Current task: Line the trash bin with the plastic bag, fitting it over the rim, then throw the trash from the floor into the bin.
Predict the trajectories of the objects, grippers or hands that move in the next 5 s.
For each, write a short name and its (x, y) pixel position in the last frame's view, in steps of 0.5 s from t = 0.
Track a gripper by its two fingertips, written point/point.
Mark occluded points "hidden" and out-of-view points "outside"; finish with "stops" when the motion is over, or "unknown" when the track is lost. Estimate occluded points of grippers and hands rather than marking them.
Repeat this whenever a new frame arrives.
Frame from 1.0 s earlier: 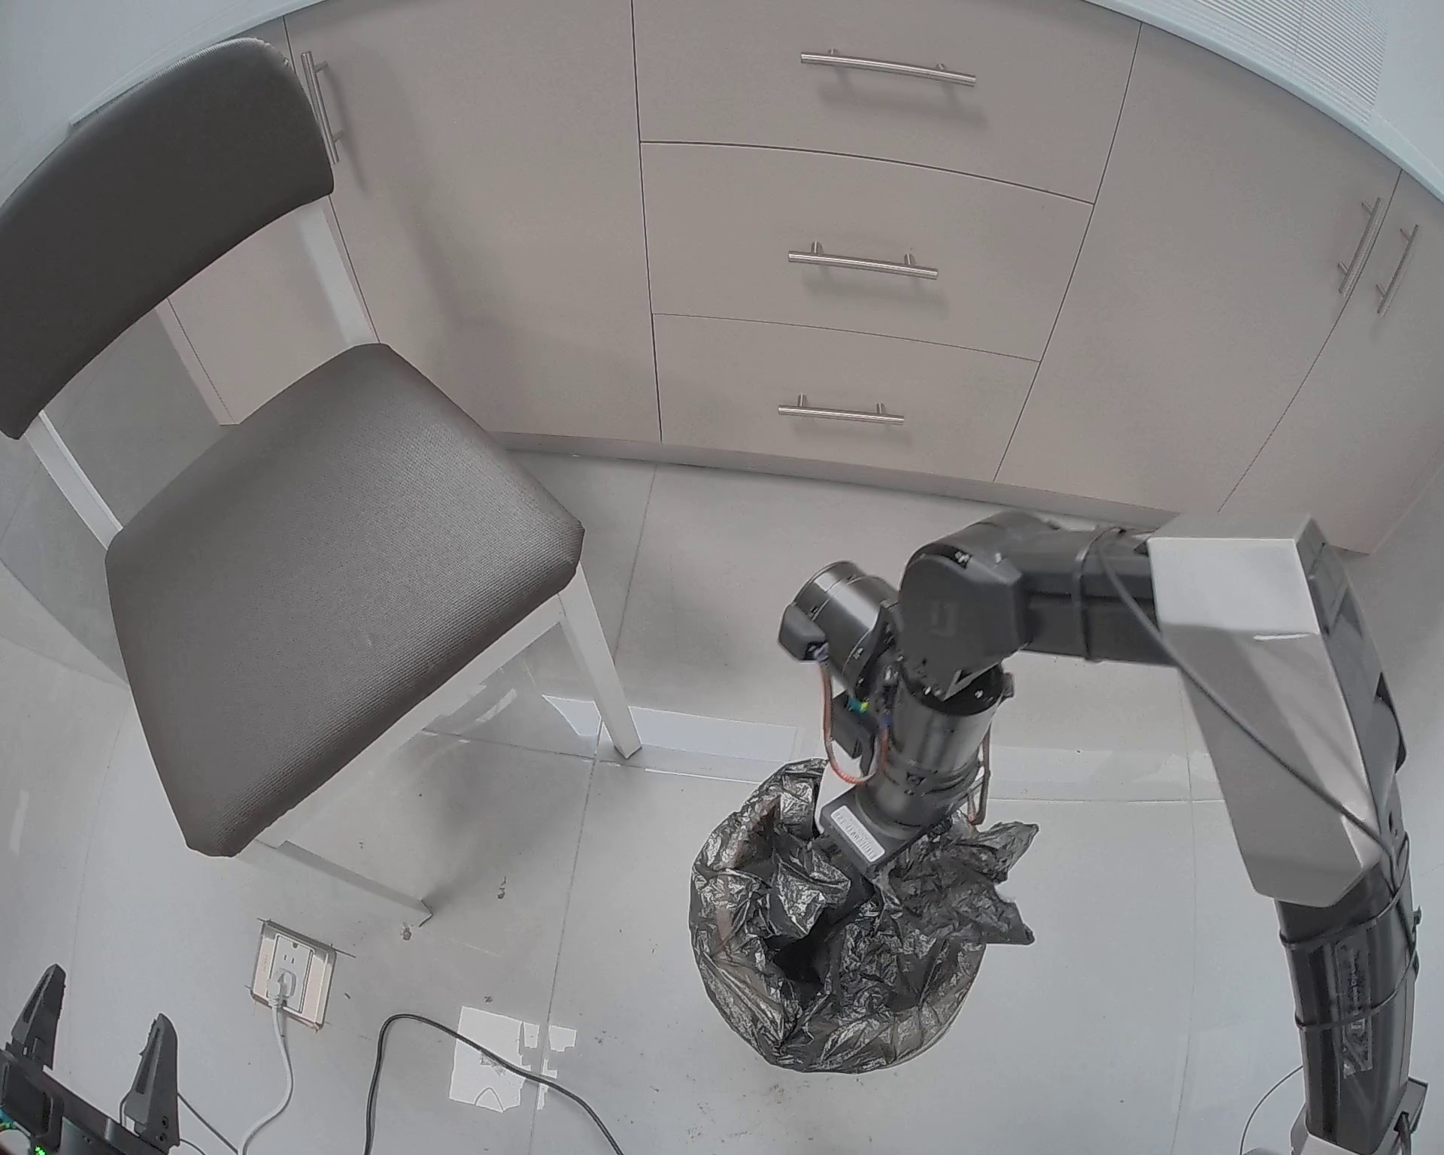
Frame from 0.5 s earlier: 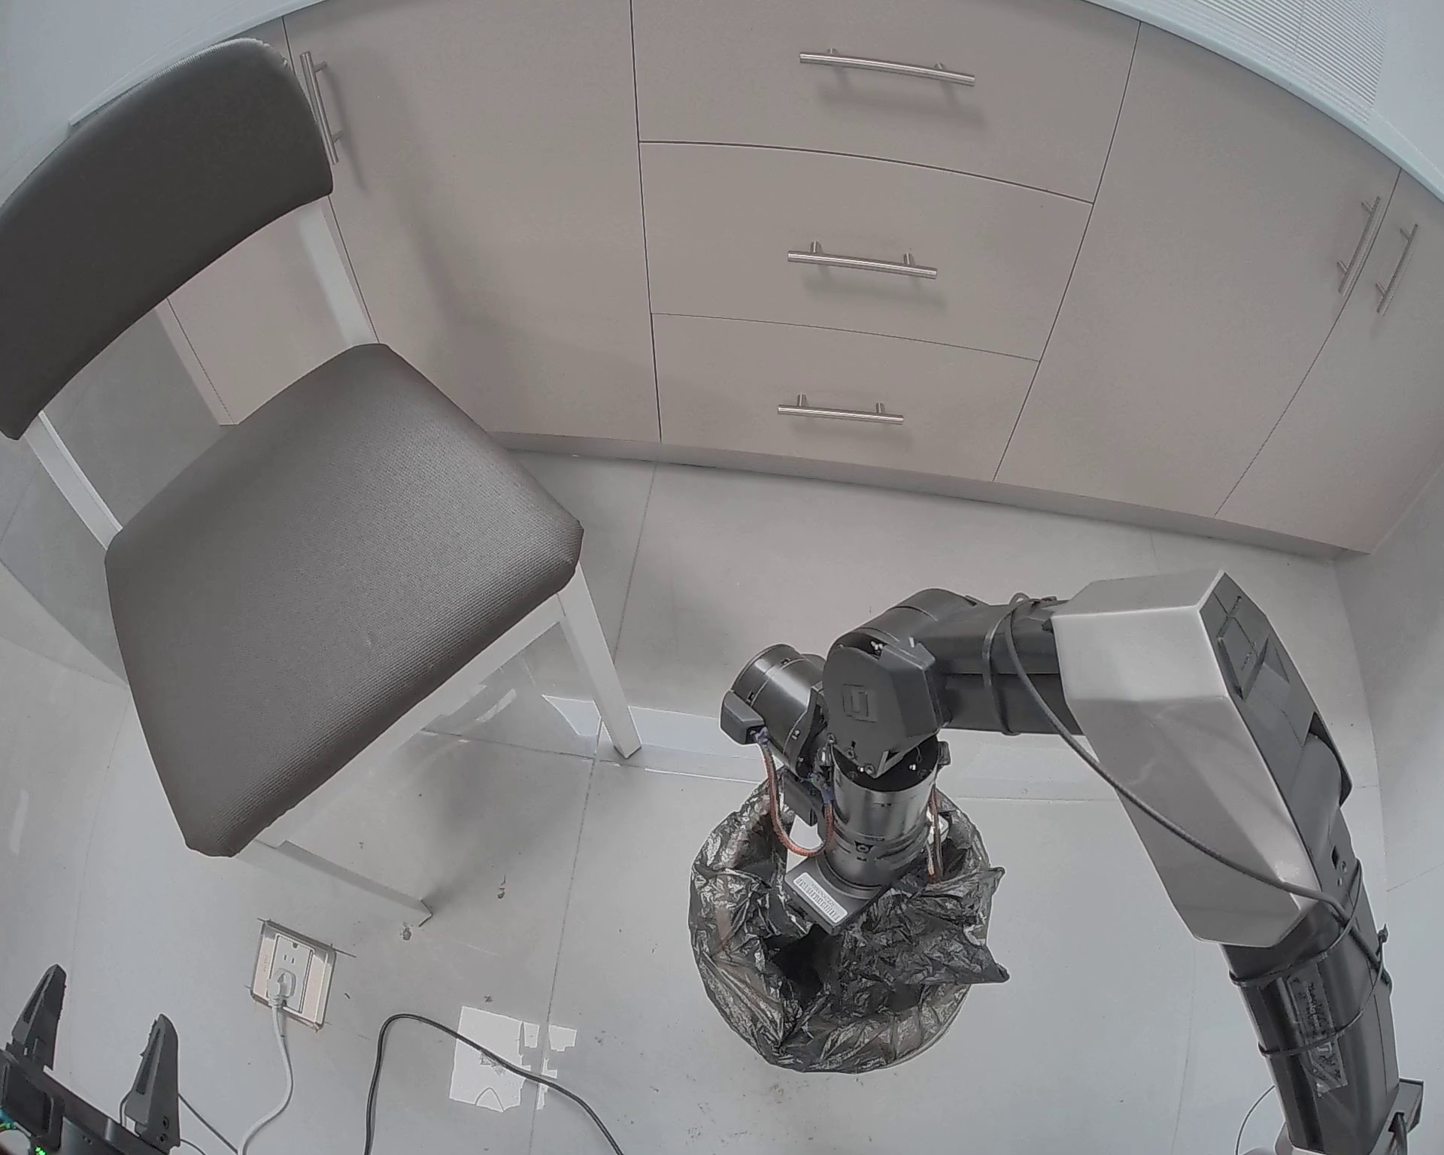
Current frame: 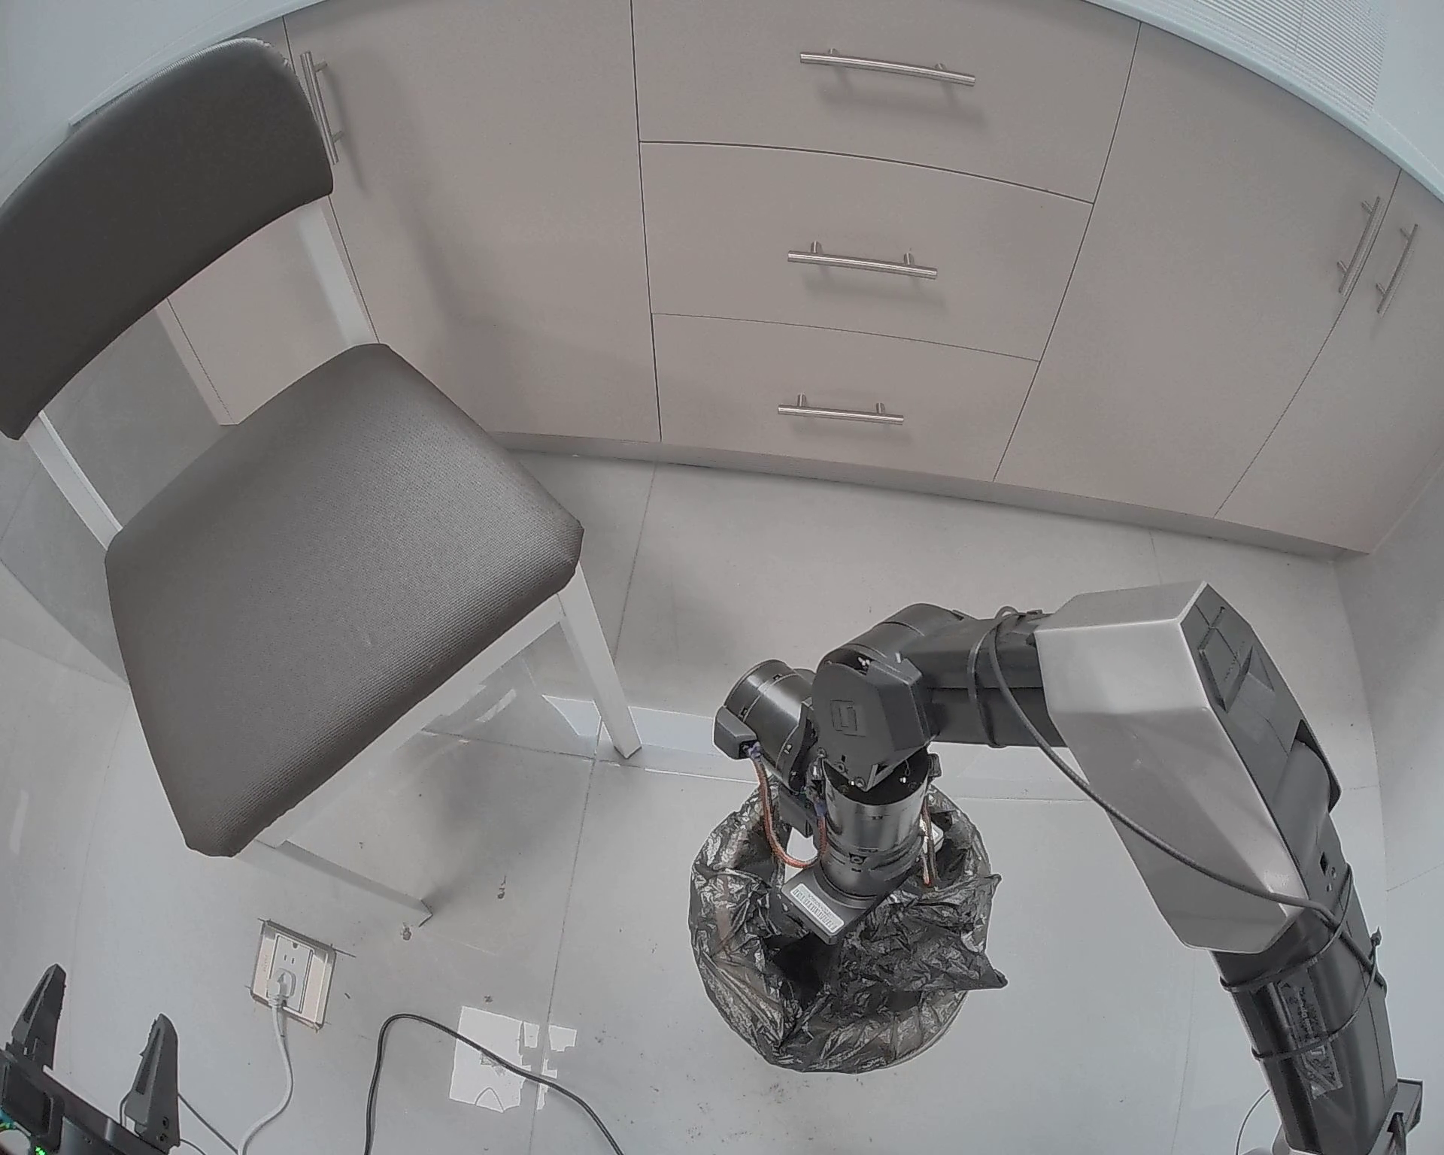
crumpled black and white plastic trash: (894, 938) (878, 925) (875, 919) stops
robot's right gripper: (851, 915)/(860, 907) (812, 944)/(901, 866) (826, 921)/(889, 866) (833, 896)/(837, 893) (817, 893)/(821, 890) (824, 906)/(827, 903) (828, 900)/(831, 897) (842, 903)/(845, 900) (881, 834)/(885, 830) (1133, 688)/(1137, 684) (1431, 658)/(1434, 659)

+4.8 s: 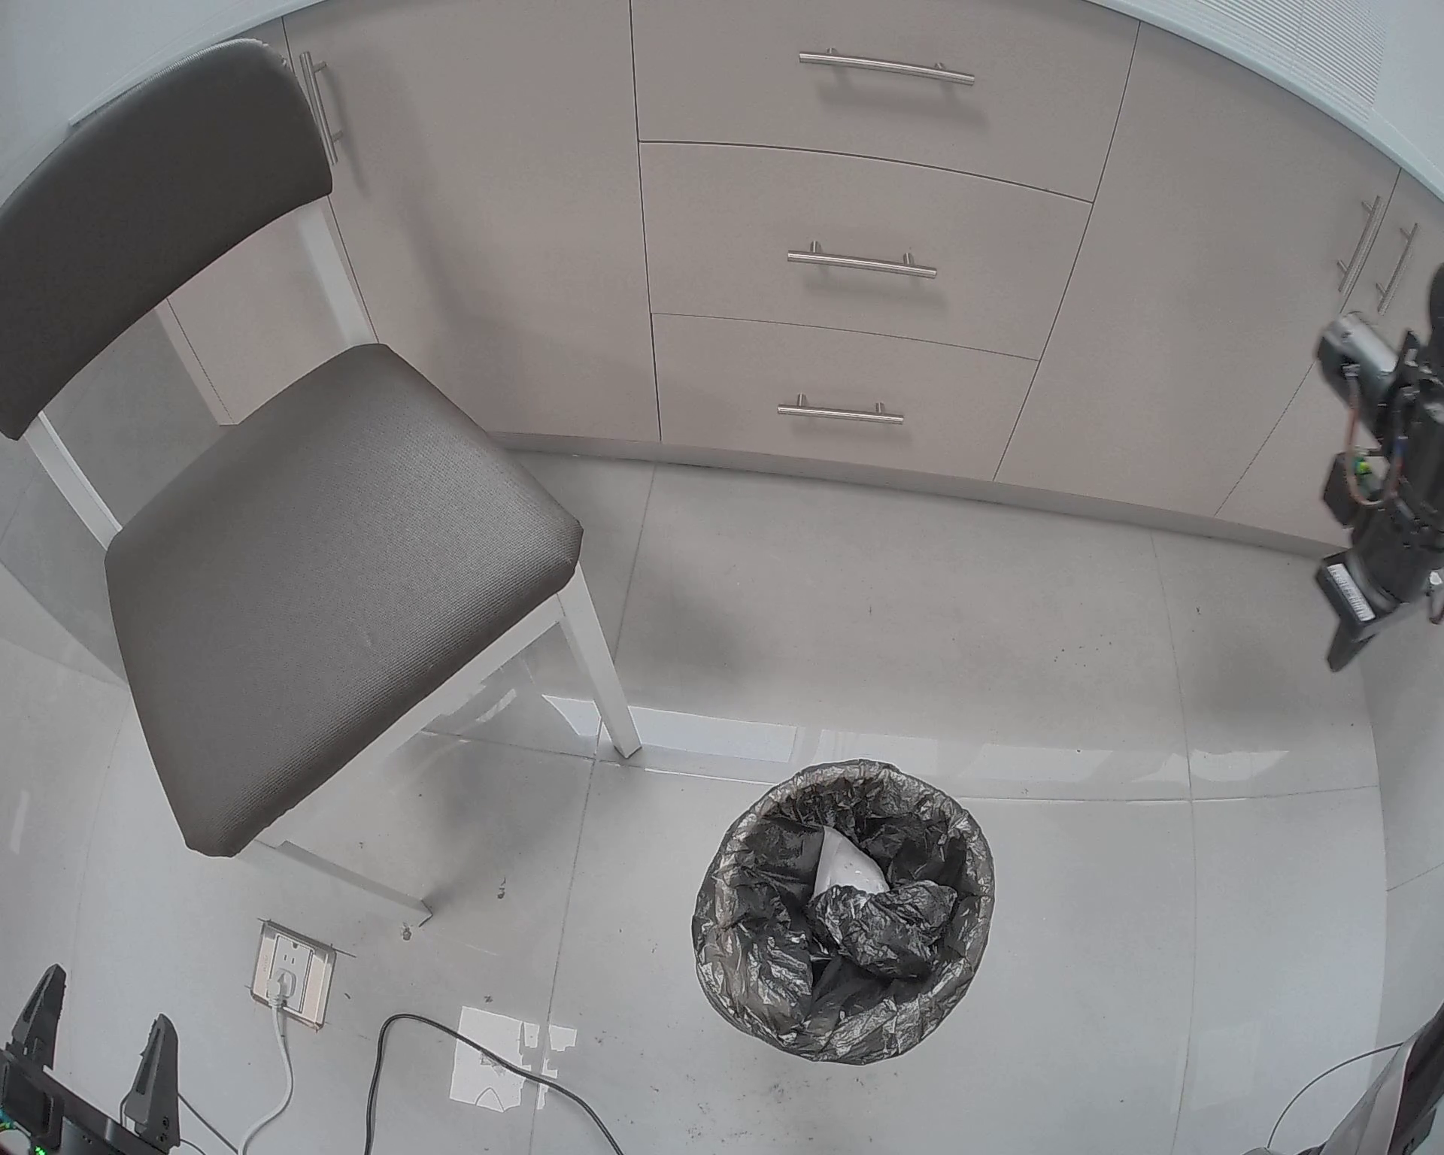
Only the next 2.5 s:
robot's right gripper: (1333, 663)/(1336, 661) outside outside outside (1347, 1102)/(1350, 1099) (1425, 934)/(1428, 931)

